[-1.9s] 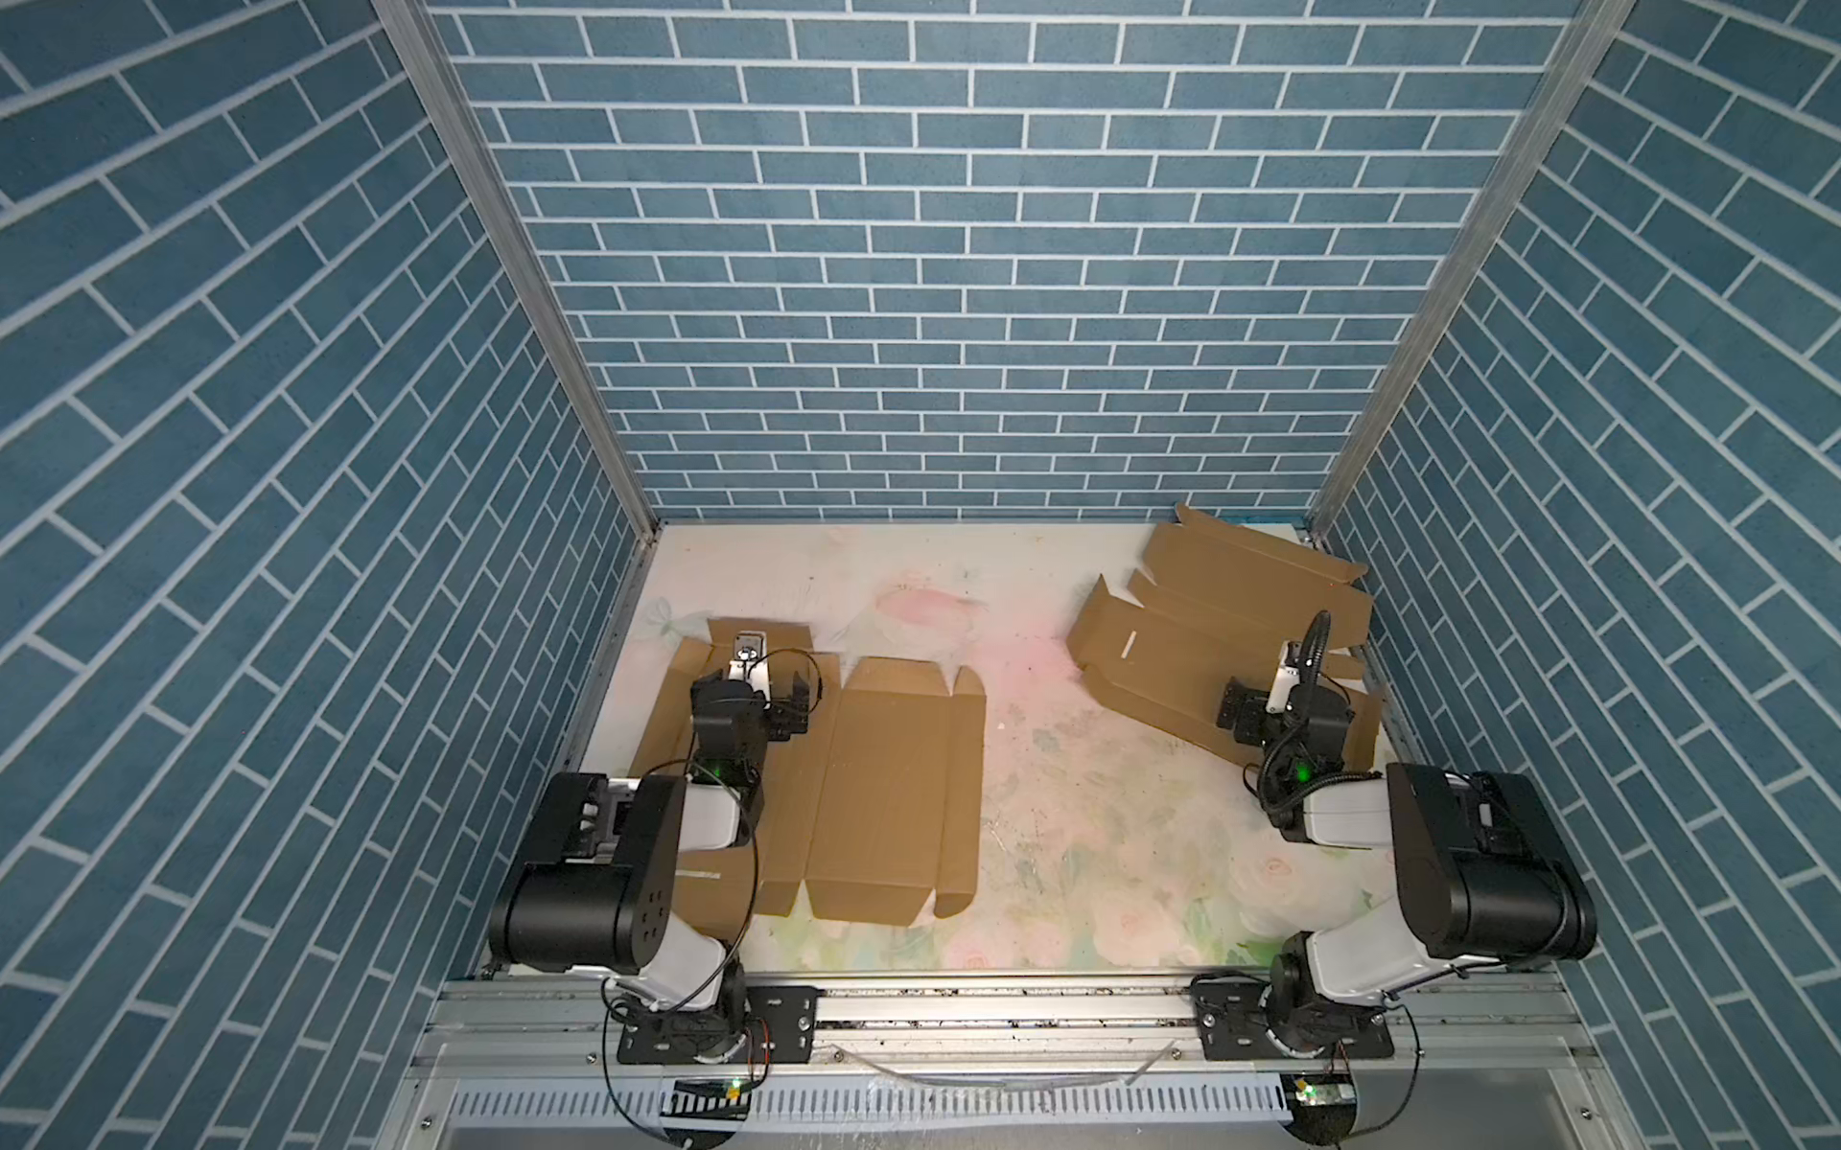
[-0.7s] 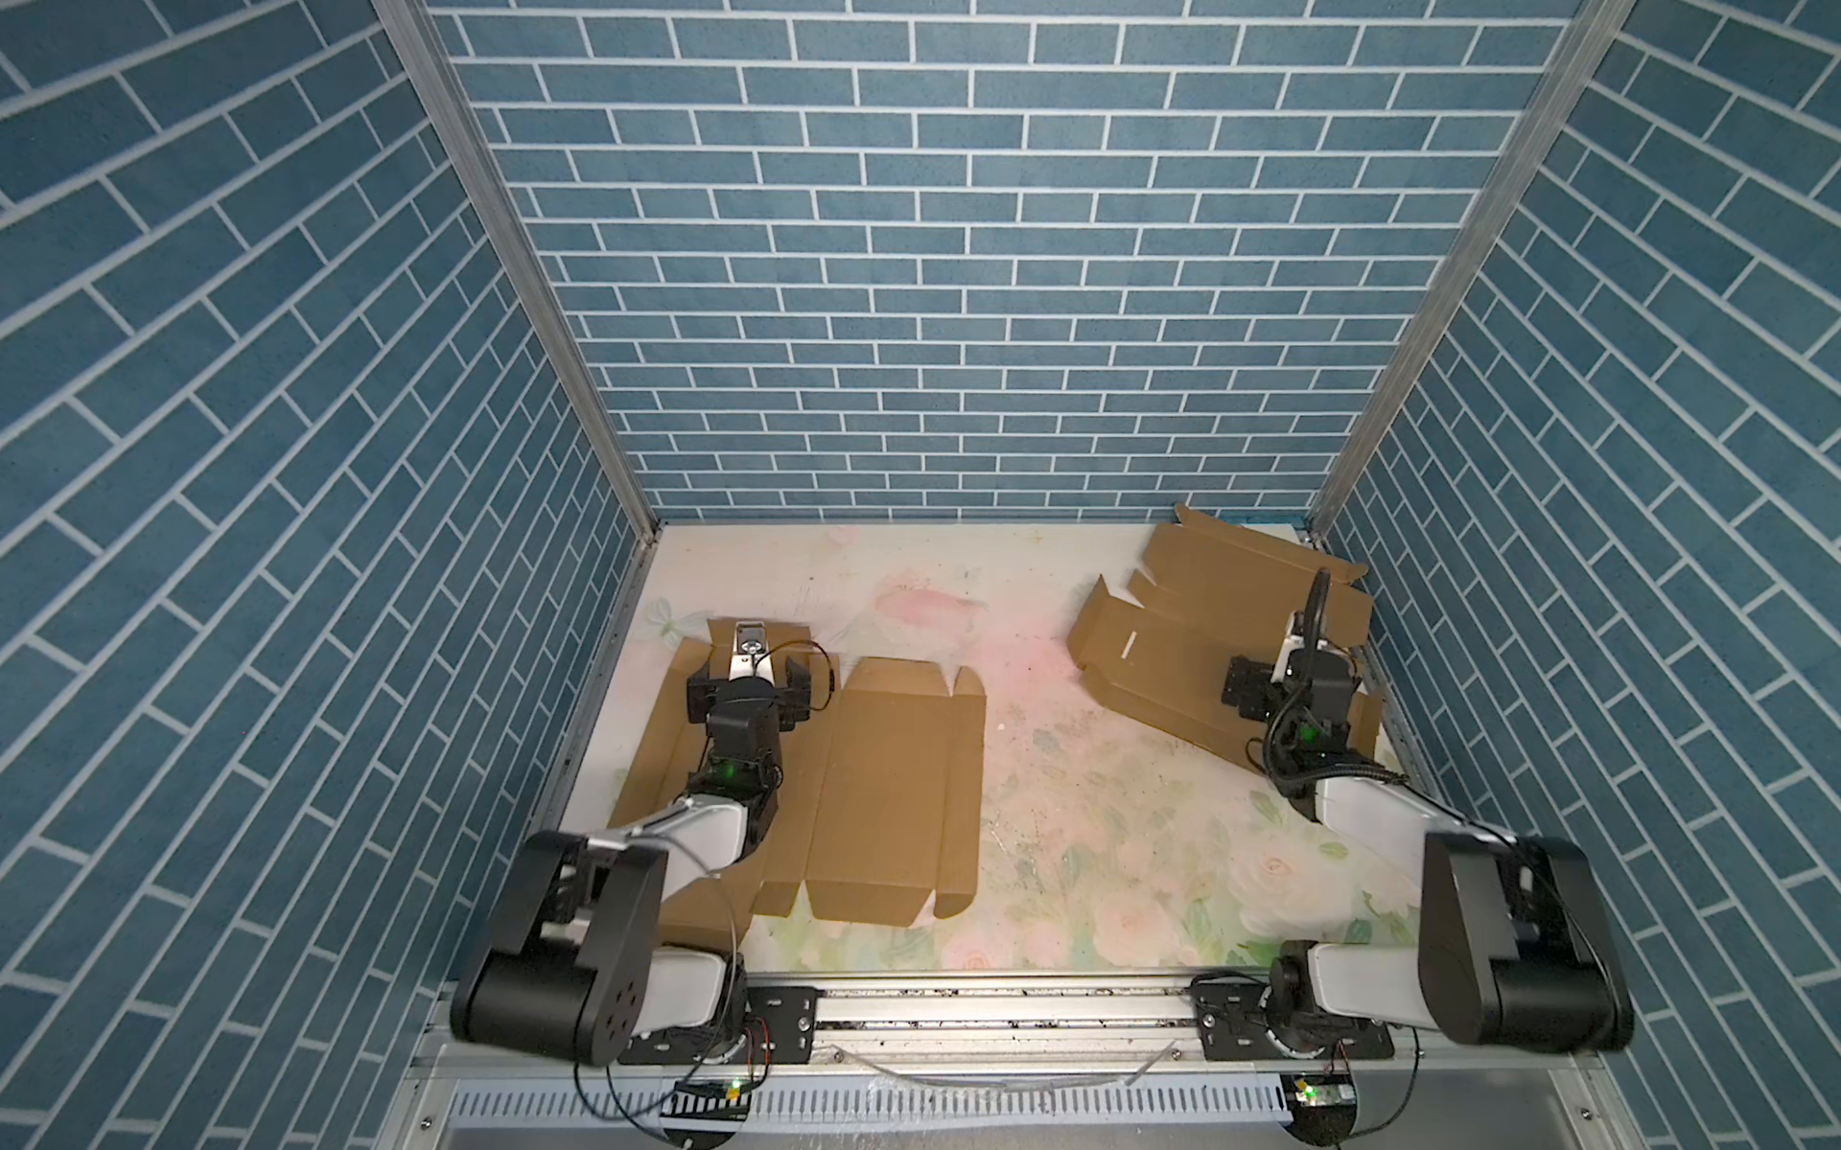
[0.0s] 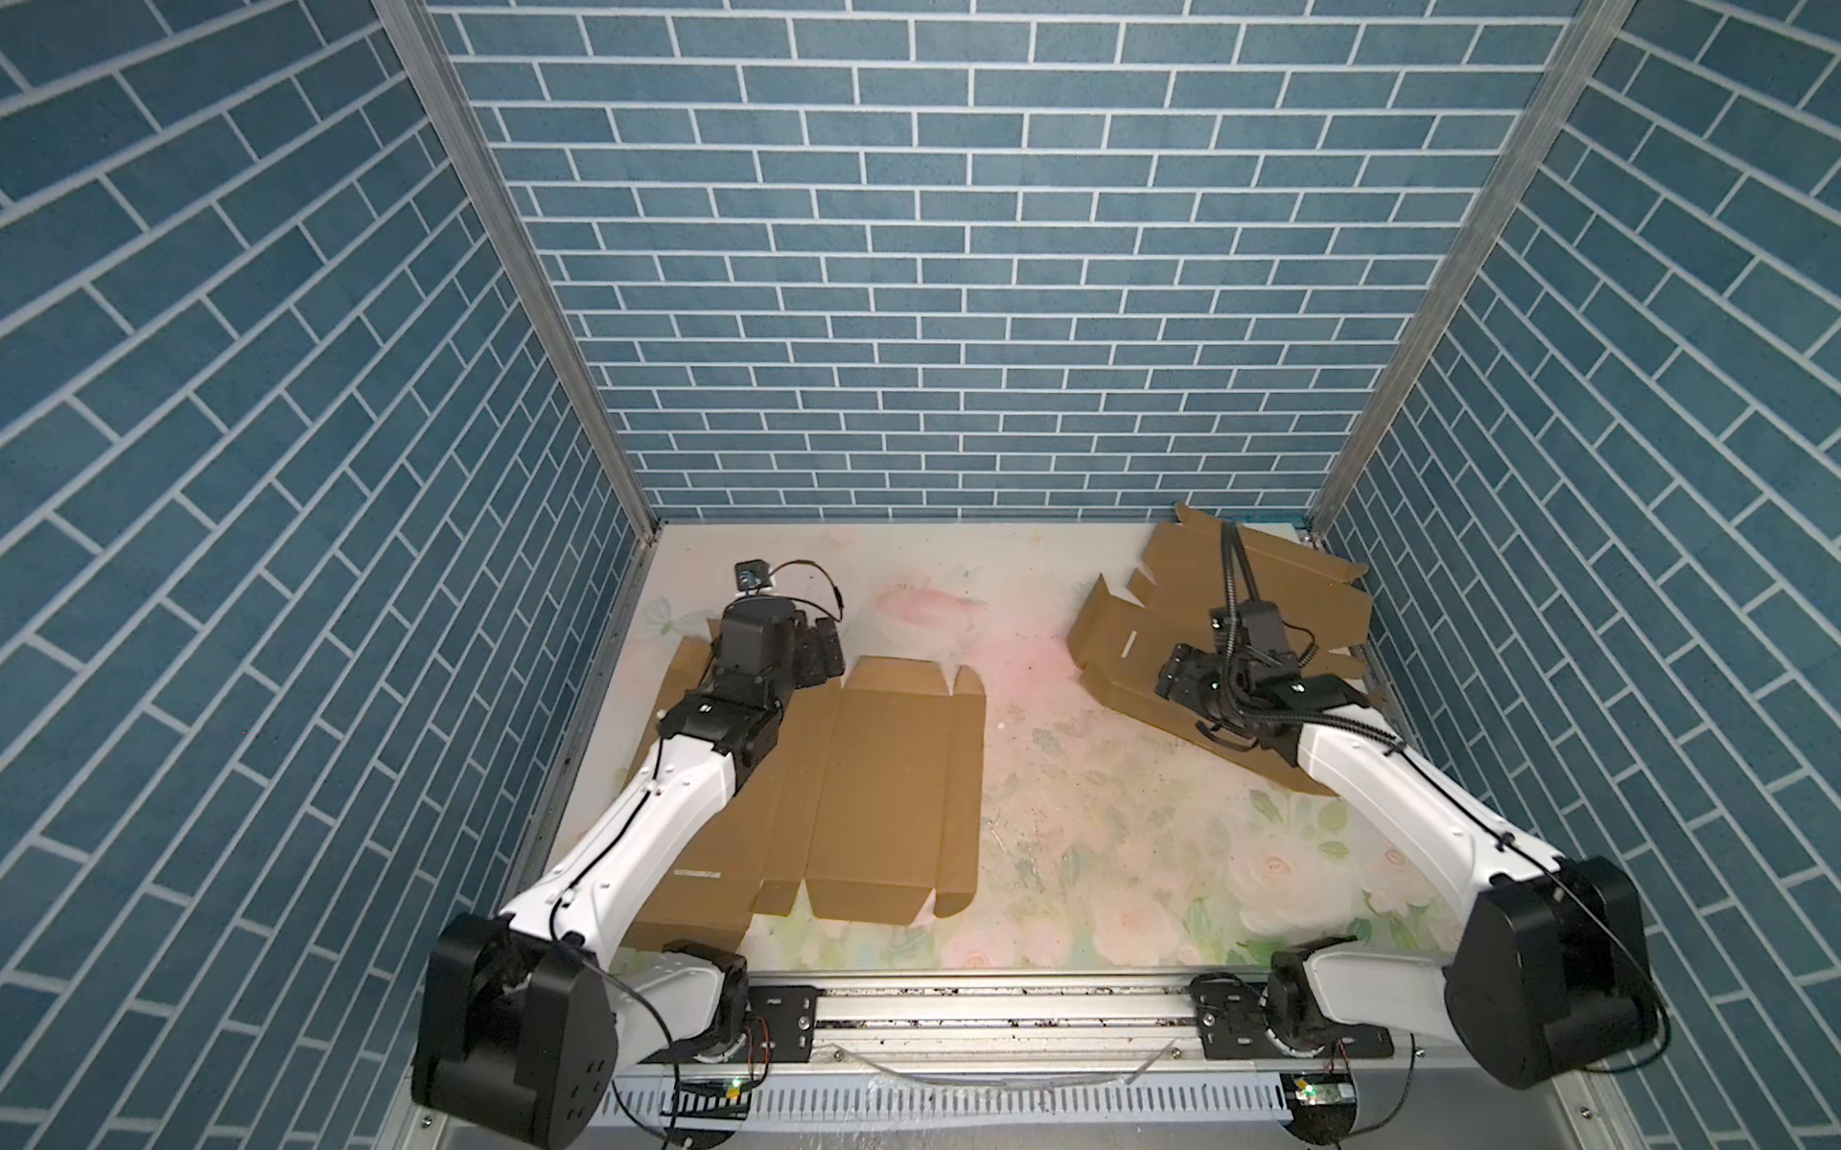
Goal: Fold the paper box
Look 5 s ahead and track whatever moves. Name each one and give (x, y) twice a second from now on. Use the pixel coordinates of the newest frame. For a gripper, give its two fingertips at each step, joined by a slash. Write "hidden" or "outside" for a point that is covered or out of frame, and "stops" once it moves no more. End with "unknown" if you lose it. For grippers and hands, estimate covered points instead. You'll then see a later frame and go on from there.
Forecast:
creased brown cardboard box blank: (1231, 650) (1231, 650) (1231, 650) (1220, 651) (1204, 652) (1186, 659) (1170, 660) (1130, 643) (1071, 631) (1063, 656) (1059, 670)
robot's left gripper: (757, 638)/(826, 625) (855, 672)/(916, 674) (864, 669)/(925, 673) (871, 685)/(927, 684) (956, 716)/(1013, 724) (1006, 711)/(1056, 708) (961, 694)/(1011, 691) (865, 685)/(915, 673) (823, 687)/(874, 669) (812, 659)/(868, 645) (928, 620)/(984, 628)
robot's right gripper: (1164, 672)/(1216, 698) (1074, 632)/(1134, 647) (1064, 631)/(1109, 639) (1077, 639)/(1085, 642) (1072, 623)/(1073, 624) (1050, 626)/(1051, 626) (1044, 638)/(1044, 639) (1023, 656)/(1024, 656) (1074, 752)/(1075, 752) (1103, 781)/(1115, 750) (1176, 708)/(1203, 716)

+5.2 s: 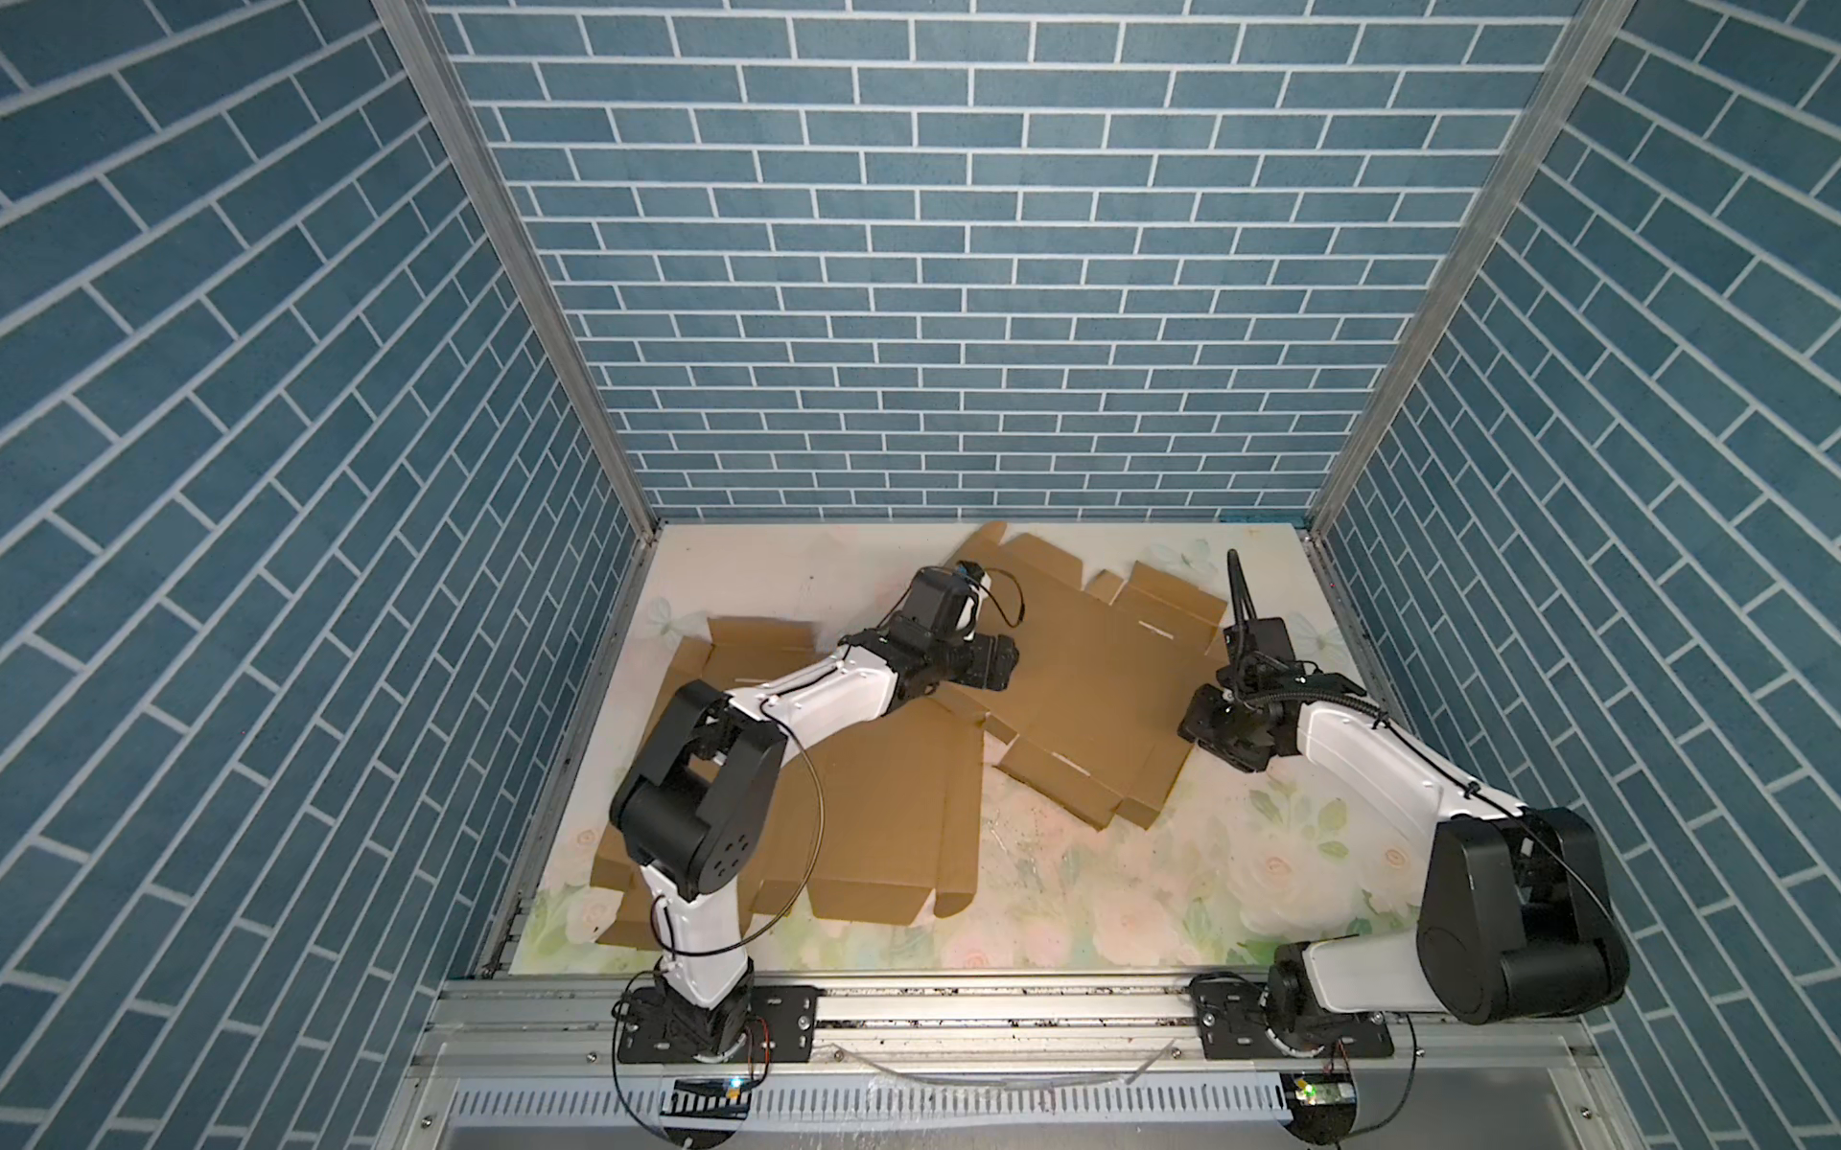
creased brown cardboard box blank: (1059, 670) (1059, 670) (1050, 664) (1060, 661) (1057, 651) (1058, 650) (1070, 655) (1094, 603) (1117, 551) (1095, 564) (1049, 659)
flat brown cardboard box blank: (797, 779) (797, 779) (797, 779) (797, 783) (790, 799) (788, 822) (793, 846) (799, 826) (791, 794) (774, 773) (774, 773)
robot's left gripper: (961, 643)/(1014, 655) (961, 682)/(1012, 691) (961, 687)/(1012, 695) (961, 670)/(1014, 681) (912, 595)/(972, 610) (885, 609)/(946, 622) (864, 717)/(911, 718) (857, 774)/(891, 767) (822, 701)/(852, 689) stops
robot's right gripper: (1182, 729)/(1215, 747) (1167, 713)/(1195, 740) (1172, 712)/(1181, 721) (1185, 701)/(1185, 702) (1188, 643)/(1188, 644) (1195, 688)/(1195, 688) (1204, 651)/(1204, 652) (1205, 581)/(1205, 582) (1229, 549)/(1229, 549) (1221, 513)/(1221, 514) (1170, 646)/(1170, 647)

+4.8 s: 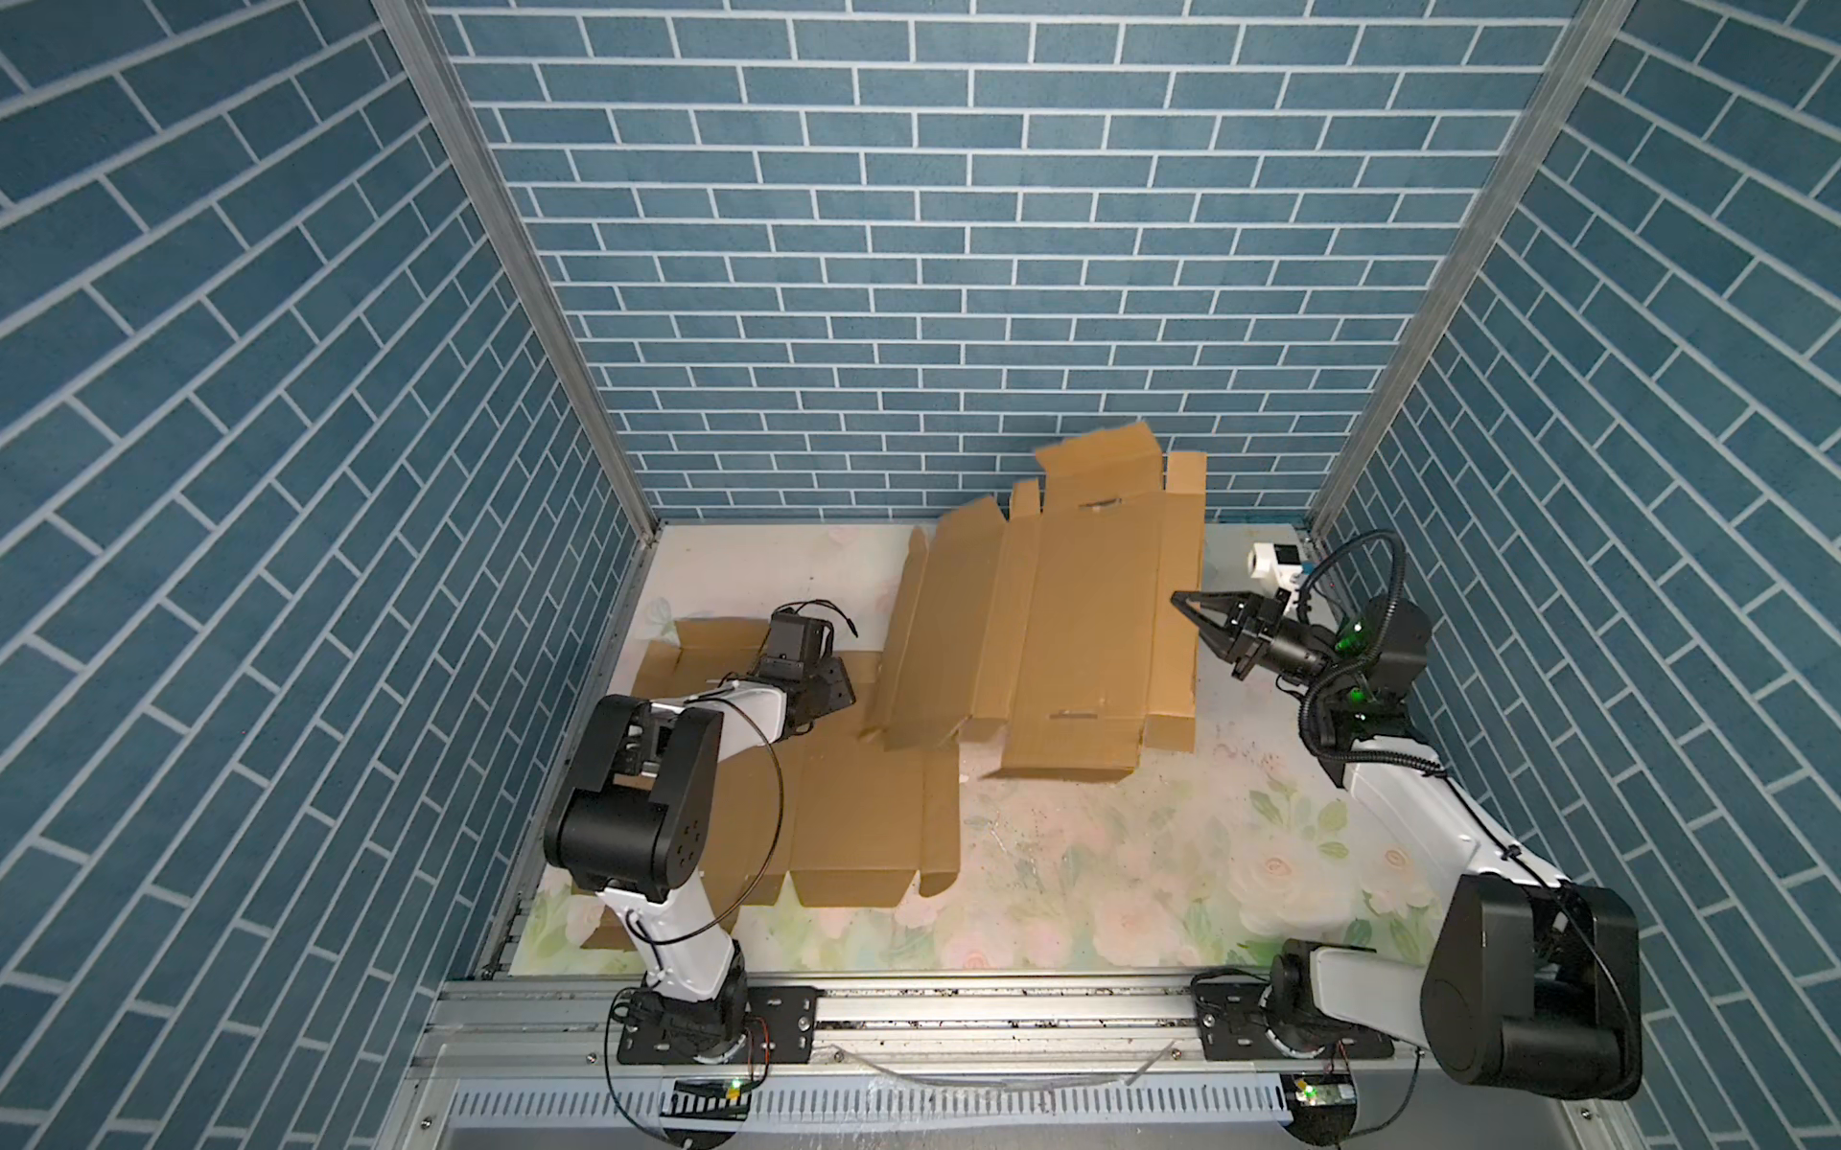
creased brown cardboard box blank: (1047, 612) (1052, 728) (1070, 740) (1067, 718) (1056, 729) (1058, 741) (1053, 756) stops
robot's left gripper: (813, 693)/(845, 681) (804, 680)/(839, 667) (903, 669)/(942, 670) (960, 711)/(996, 718) (938, 669)/(977, 679) (886, 622)/(931, 630) (871, 591)/(923, 604) (866, 548)/(905, 552) (899, 553)/(933, 554) (948, 580)/(976, 581) (957, 597)/(984, 598)
robot's right gripper: (1177, 594)/(1176, 595) (1190, 717)/(1190, 717) (1203, 696)/(1204, 696) (1188, 659)/(1189, 659) (1157, 640)/(1158, 639) (1154, 643)/(1154, 643) (1141, 663)/(1141, 662) (1139, 664)/(1139, 664) (1131, 665)/(1131, 664) stops

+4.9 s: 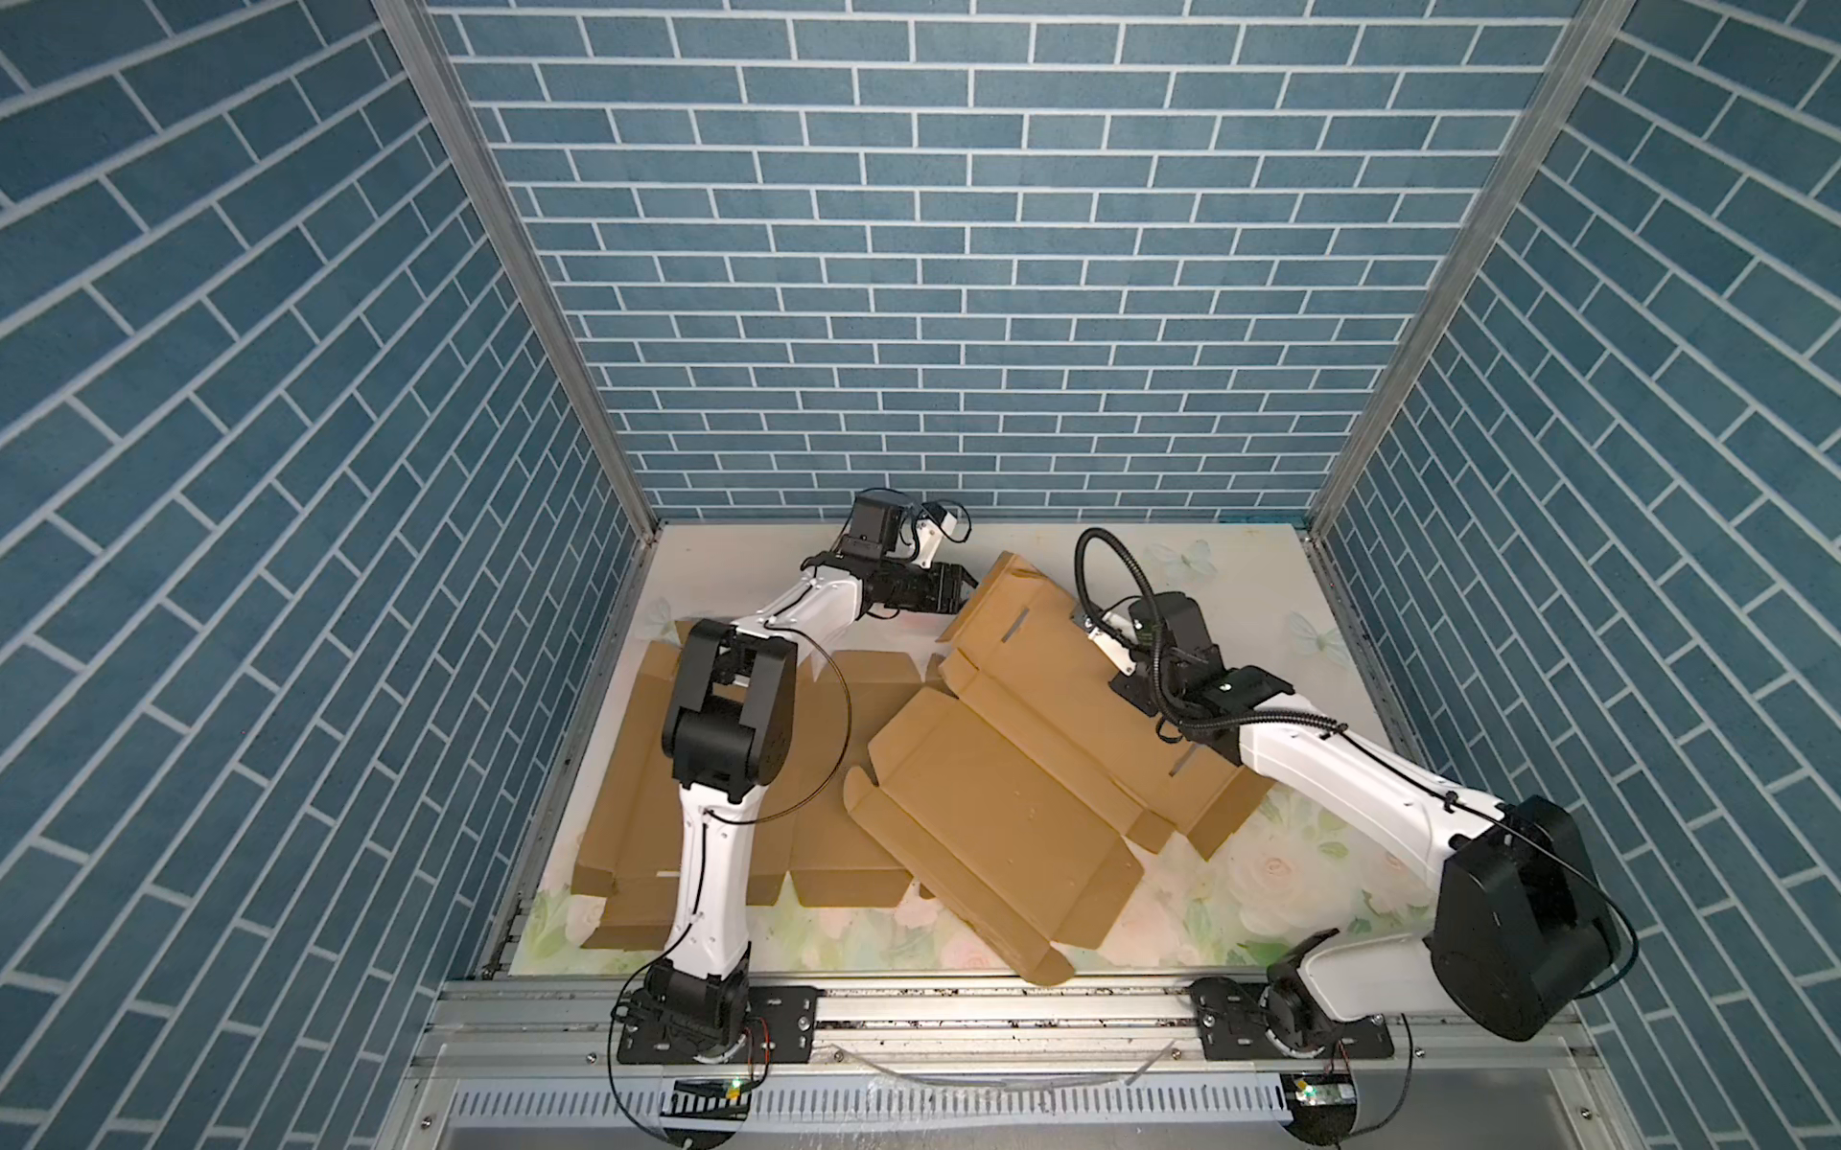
creased brown cardboard box blank: (1047, 765) (1063, 772) (1078, 779) (1096, 766) (1115, 741) (1113, 721) (1112, 727) (1106, 757) (1103, 782) (1104, 801) (1117, 717)
robot's left gripper: (957, 591)/(984, 592) (952, 604)/(979, 605) (949, 607)/(977, 608) (951, 600)/(978, 602) (988, 569)/(1008, 569) (943, 533)/(967, 532) (984, 593)/(1007, 594) (977, 617)/(998, 618) (978, 621)/(998, 624) (977, 624)/(996, 628) (983, 565)/(1003, 570)
robot's right gripper: (1136, 645)/(1136, 645) (1129, 638)/(1130, 637) (1130, 648)/(1130, 647) (1125, 651)/(1126, 650) (1158, 627)/(1159, 626) (1158, 608)/(1158, 608) (1154, 609)/(1154, 609) (1141, 639)/(1141, 638) (1131, 664)/(1131, 664) (1132, 681)/(1132, 681) (1150, 607)/(1150, 607)

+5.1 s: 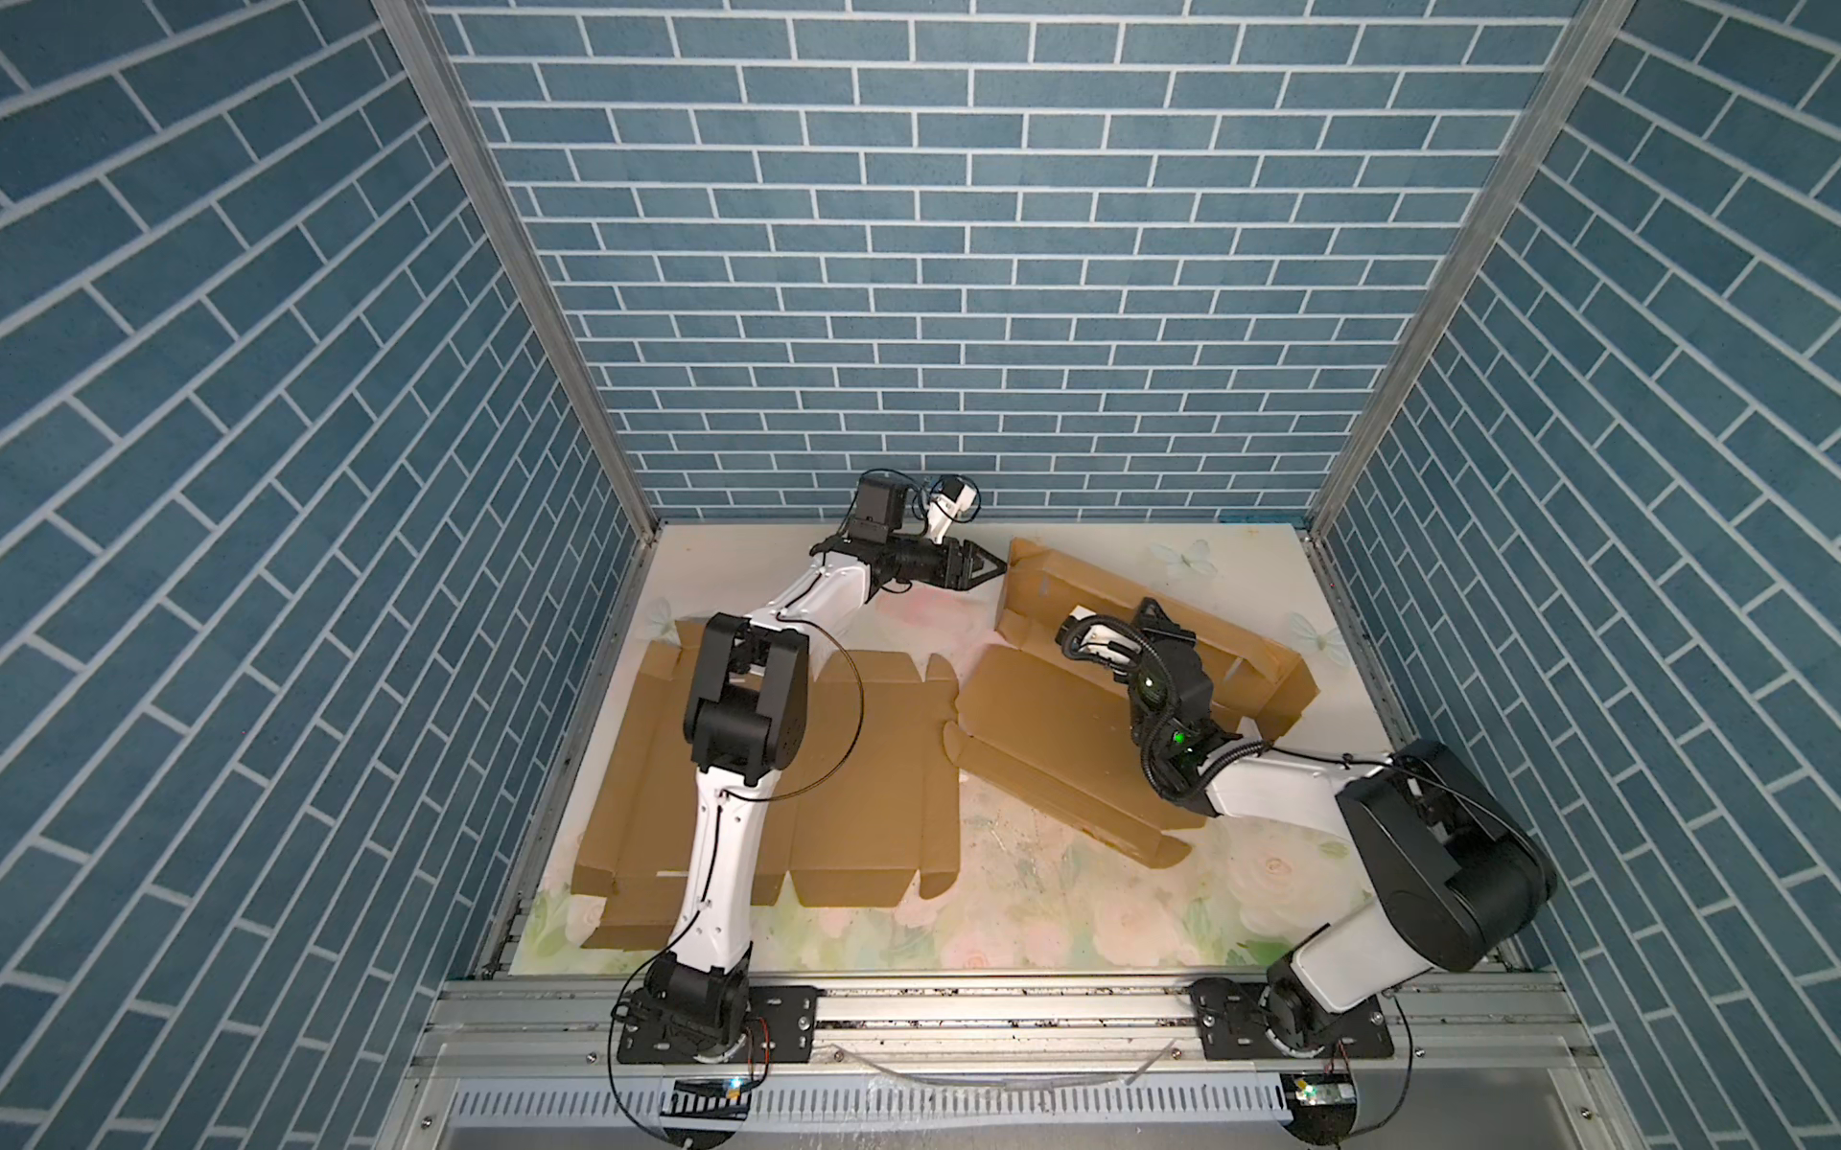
creased brown cardboard box blank: (1119, 699) (1110, 710) (1112, 729) (1107, 752) (1105, 755) (1105, 753) (1105, 760) (1106, 768) (1108, 769) (1114, 777) (1112, 792)
robot's left gripper: (982, 561)/(1002, 565) (947, 534)/(971, 535) (991, 589)/(1011, 591) (967, 613)/(992, 618) (943, 585)/(972, 591) (932, 604)/(965, 618) (963, 616)/(979, 626) (974, 628)/(975, 629) (976, 631)/(977, 632) (988, 639)/(989, 640) (1012, 649)/(1016, 652)
robot's right gripper: (1147, 603)/(1147, 602) (1134, 606)/(1134, 605) (1131, 613)/(1131, 613) (1124, 628)/(1124, 627) (1128, 630)/(1128, 629) (1127, 634)/(1127, 633) (1126, 640)/(1126, 640) (1121, 655)/(1124, 644) (1119, 639)/(1119, 637) (1129, 643)/(1129, 641) (1135, 649)/(1135, 648)

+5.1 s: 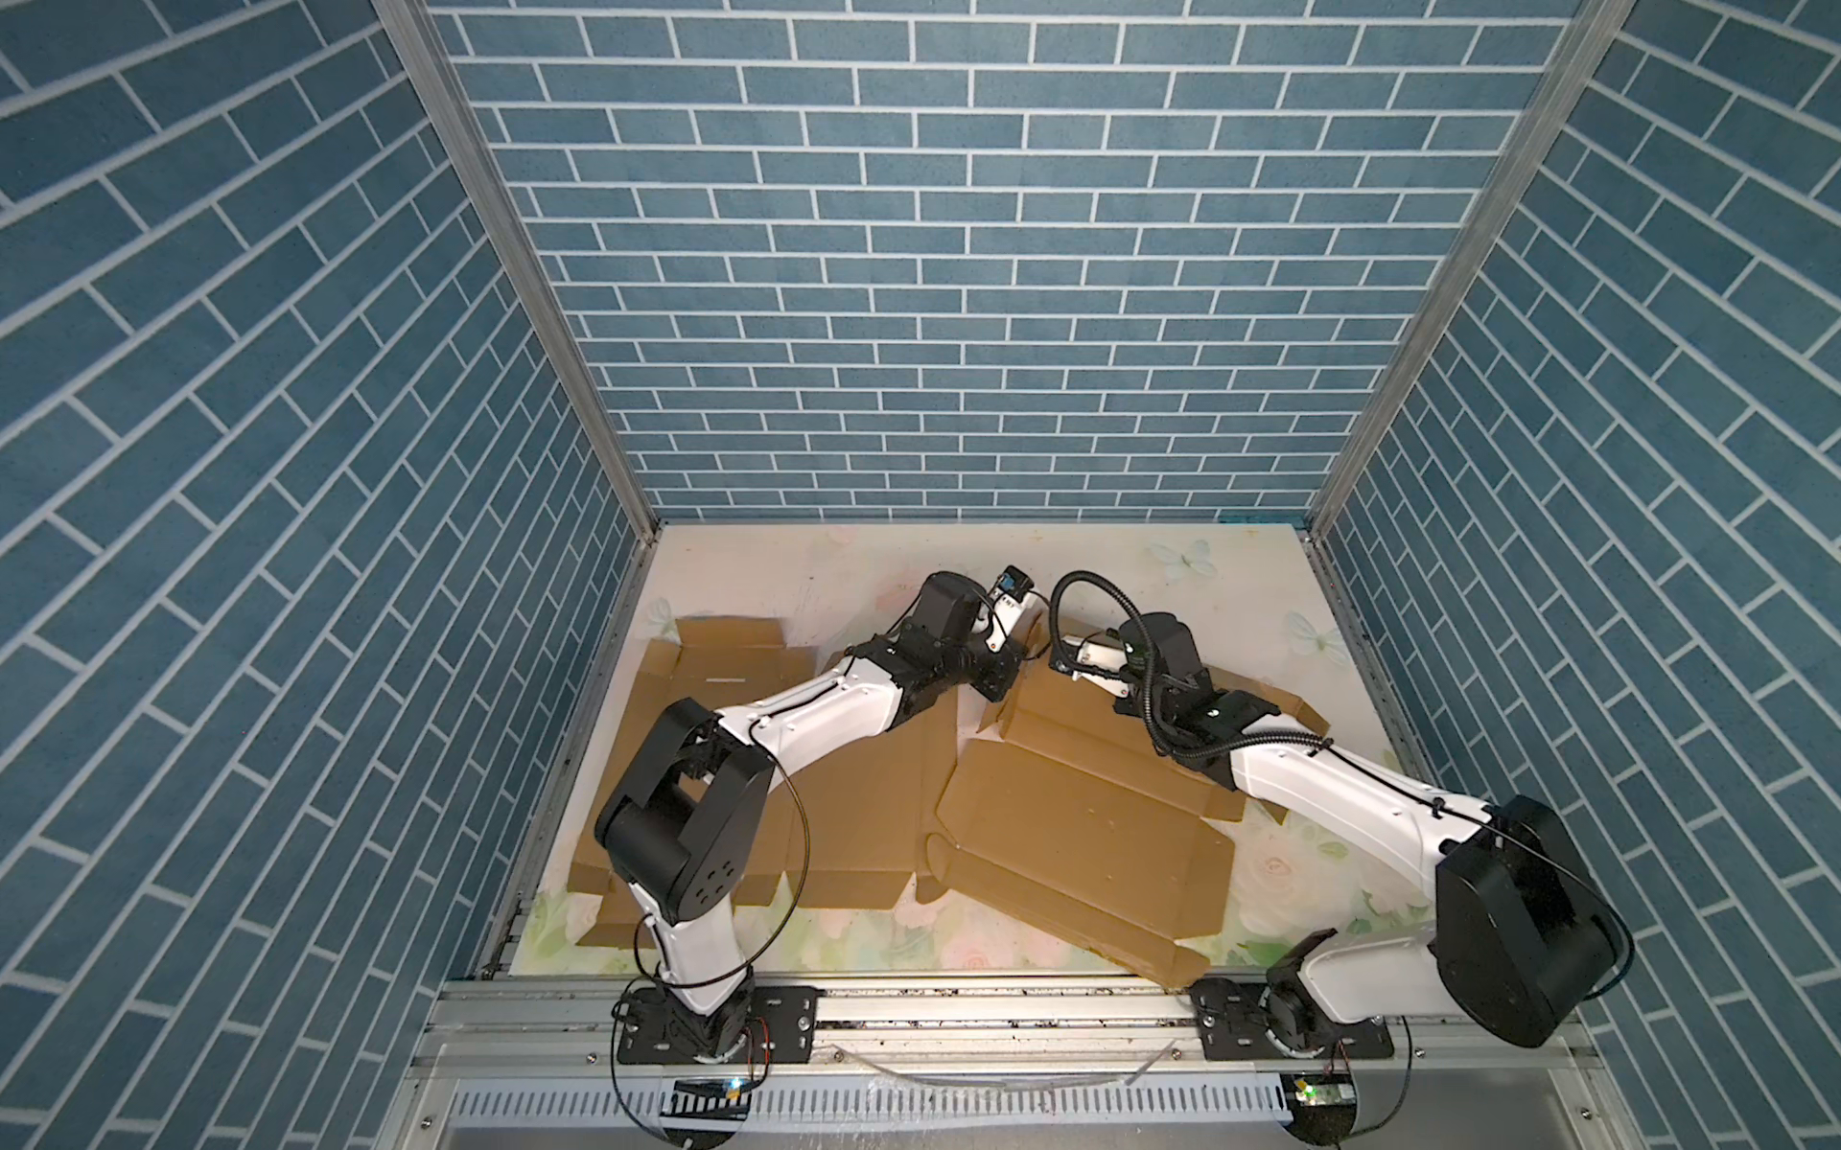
creased brown cardboard box blank: (1110, 796) (1110, 796) (1110, 796) (1110, 796) (1110, 799) (1108, 797) (1083, 787) (1075, 773) stops
robot's left gripper: (1021, 647)/(1026, 651) (1010, 651)/(1027, 660) (919, 588)/(944, 593) (972, 649)/(997, 659) (992, 671)/(1015, 685) (989, 688)/(1014, 702) (997, 672)/(1000, 674) (988, 654)/(991, 656) (975, 667)/(978, 668) (968, 677)/(971, 678) (964, 679)/(967, 680)
robot's right gripper: (1132, 647)/(1132, 646) (1127, 649)/(1127, 648) (1123, 654)/(1123, 653) (1122, 653)/(1122, 652) (1116, 655)/(1117, 654) (1116, 655)/(1116, 654) (1112, 659)/(1117, 644) (1109, 651)/(1140, 619) (1174, 635)/(1222, 642) (1157, 650)/(1212, 674) (1190, 637)/(1232, 664)

